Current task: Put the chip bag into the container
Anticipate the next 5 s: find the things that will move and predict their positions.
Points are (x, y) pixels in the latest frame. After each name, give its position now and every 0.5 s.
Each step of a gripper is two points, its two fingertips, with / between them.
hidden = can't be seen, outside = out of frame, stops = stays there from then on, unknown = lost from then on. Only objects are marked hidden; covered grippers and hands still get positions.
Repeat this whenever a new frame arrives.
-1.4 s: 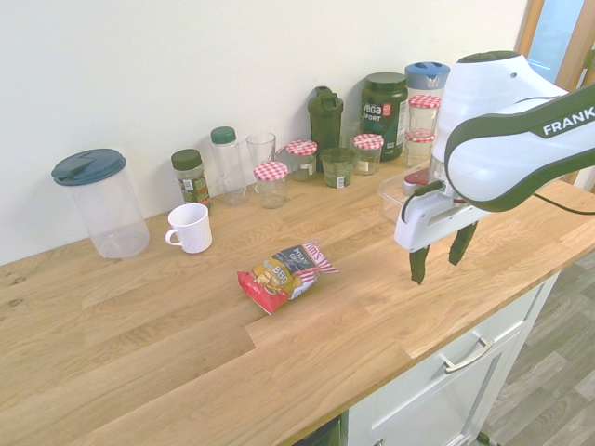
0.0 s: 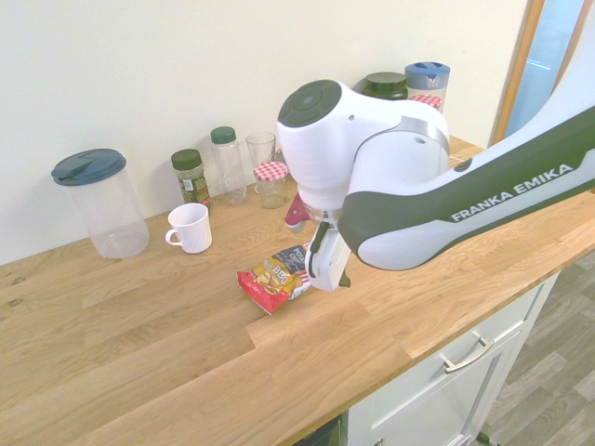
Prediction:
BBQ chip bag: (284, 276) (284, 276) (284, 276) (284, 274) (284, 271) (283, 268) (282, 266) (286, 249) (292, 228) (337, 164) (411, 140)
robot gripper: (348, 285)/(342, 253) (337, 279)/(324, 249) (335, 277)/(319, 247) (328, 279)/(312, 249) (321, 281)/(305, 251) (313, 278)/(301, 256) (306, 274)/(299, 261) (306, 258)/(301, 247) (309, 238)/(305, 227) (352, 180)/(349, 169) (421, 163)/(418, 151)

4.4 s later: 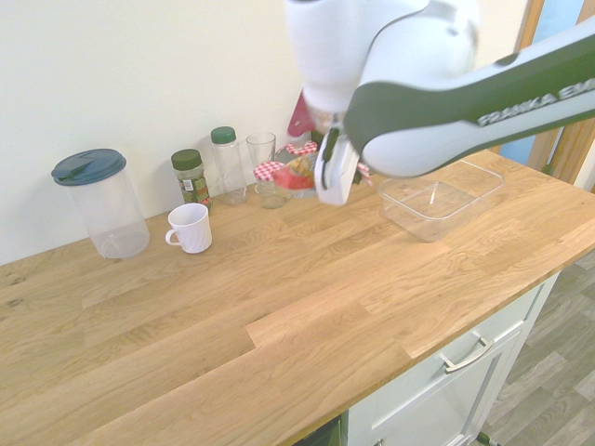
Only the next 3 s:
BBQ chip bag: (319, 171) (405, 138) (432, 149) (429, 170) (429, 175) (429, 178) (429, 180)
robot gripper: (335, 185)/(332, 175) (416, 162)/(413, 150) (439, 166)/(437, 155) (437, 185)/(435, 175) (437, 192)/(434, 181) (439, 197)/(432, 182) (442, 203)/(429, 182)

